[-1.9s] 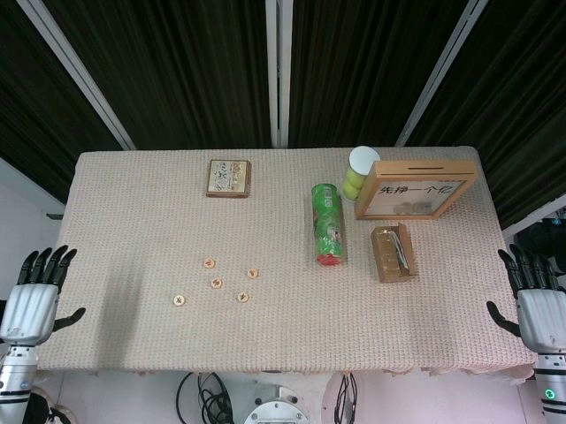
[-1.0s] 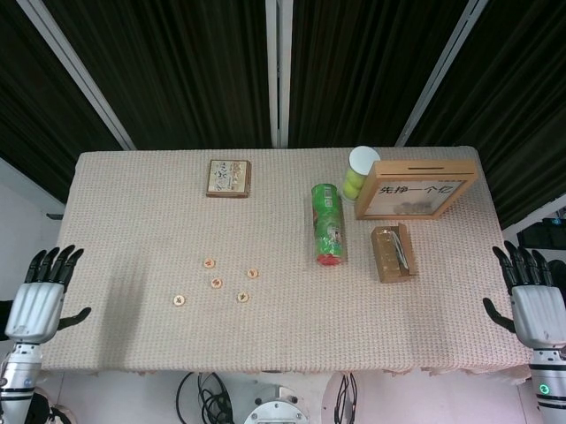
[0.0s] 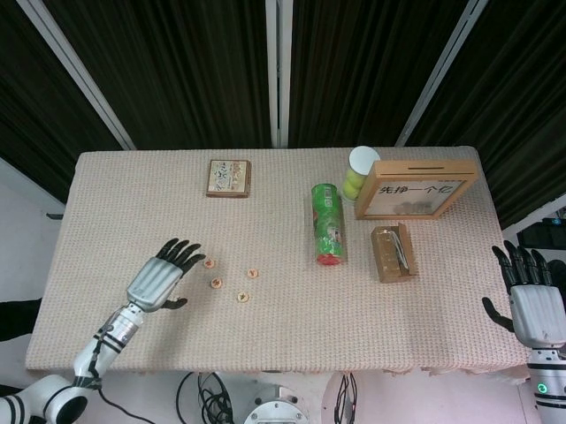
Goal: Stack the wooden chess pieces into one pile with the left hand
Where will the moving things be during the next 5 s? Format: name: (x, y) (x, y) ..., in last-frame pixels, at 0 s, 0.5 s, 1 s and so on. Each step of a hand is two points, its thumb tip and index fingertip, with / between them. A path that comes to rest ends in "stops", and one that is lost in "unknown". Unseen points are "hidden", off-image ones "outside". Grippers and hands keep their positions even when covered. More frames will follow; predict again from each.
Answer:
round wooden chess piece with red character: (216, 283) (216, 283) (216, 283) (217, 281) (215, 281) (211, 264) stops
left robot hand: (187, 300)/(204, 256) (211, 293)/(228, 261) (214, 293)/(222, 273) (215, 288)/(220, 276) (213, 286)/(218, 275) (210, 271)/(214, 259) (208, 269)/(212, 257) (207, 268)/(213, 255) (208, 269)/(215, 256) (207, 269)/(213, 258) (202, 278)/(214, 254)
right robot hand: (484, 299)/(493, 247) (493, 299)/(504, 247) (500, 298)/(514, 246) (502, 298)/(516, 246) (503, 298)/(517, 246) (503, 298)/(517, 246) (505, 296)/(521, 246) (507, 295)/(524, 246) (507, 295)/(525, 247) (507, 295)/(524, 247) (511, 293)/(533, 249)

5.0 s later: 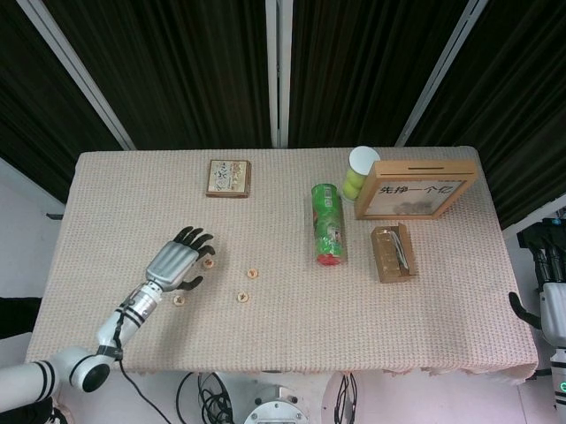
round wooden chess piece with black character: (179, 300) (179, 300) (179, 300) (179, 300) (179, 300) (178, 298) (186, 278) (200, 262) (207, 262) stops
left robot hand: (202, 278)/(214, 254) (174, 306)/(185, 281) (175, 309)/(183, 288) (176, 309)/(182, 293) (179, 307)/(182, 294) (178, 305)/(181, 292) (185, 285)/(189, 272) (199, 269)/(202, 256) (207, 269)/(210, 256) (208, 269)/(212, 257) (208, 269)/(214, 253)
right robot hand: (511, 293)/(533, 249) (511, 291)/(535, 251) (511, 290)/(535, 250) (511, 291)/(535, 250) (511, 291)/(533, 250) (508, 291)/(530, 250) (500, 292)/(514, 244) (496, 294)/(507, 245) (496, 294)/(507, 244) (498, 293)/(510, 243) (501, 292)/(513, 242)

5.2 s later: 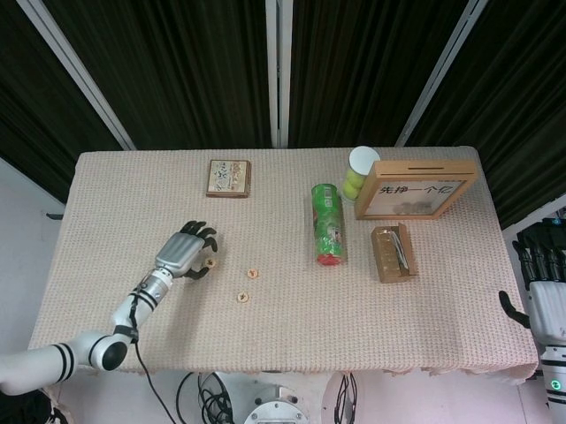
round wooden chess piece with black character: (242, 297) (242, 297) (242, 297) (242, 297) (242, 297) (243, 299) (239, 295) (221, 279) (202, 262) (206, 262) (208, 262)
left robot hand: (208, 269)/(215, 251) (217, 287)/(230, 265) (226, 306)/(242, 290) (238, 304)/(250, 290) (239, 301)/(245, 291) (240, 302)/(245, 292) (234, 299)/(240, 288) (216, 284)/(221, 272) (198, 267)/(201, 255) (201, 266)/(205, 254) (204, 267)/(207, 256)
right robot hand: (501, 292)/(514, 242) (505, 291)/(522, 244) (507, 291)/(528, 248) (510, 291)/(532, 250) (510, 292)/(531, 250) (510, 292)/(532, 250) (511, 292)/(534, 250) (511, 291)/(533, 249) (507, 292)/(527, 248) stops

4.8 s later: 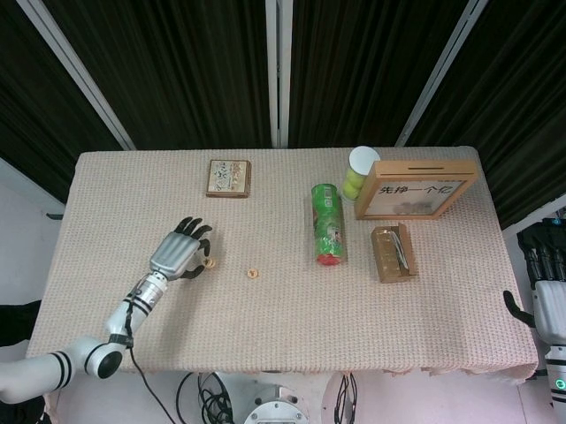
round wooden chess piece with red character: (253, 273) (253, 273) (253, 273) (253, 273) (253, 273) (253, 273) (253, 273) (252, 273) (247, 270) (222, 264) (208, 261)
left robot hand: (203, 267)/(206, 256) (204, 267)/(208, 255) (204, 267)/(209, 254) (219, 275)/(227, 258) (235, 282)/(246, 262) (244, 282)/(254, 265) (248, 281)/(255, 267) (249, 280)/(254, 269) (245, 277)/(250, 265) (220, 271)/(224, 258) (206, 268)/(210, 255)
right robot hand: (506, 291)/(525, 247) (508, 291)/(528, 248) (508, 291)/(528, 248) (510, 293)/(531, 249) (512, 293)/(535, 251) (516, 292)/(540, 253) (519, 292)/(543, 254) (519, 292)/(544, 254) (518, 292)/(542, 253) (512, 292)/(535, 251) (509, 293)/(531, 250)

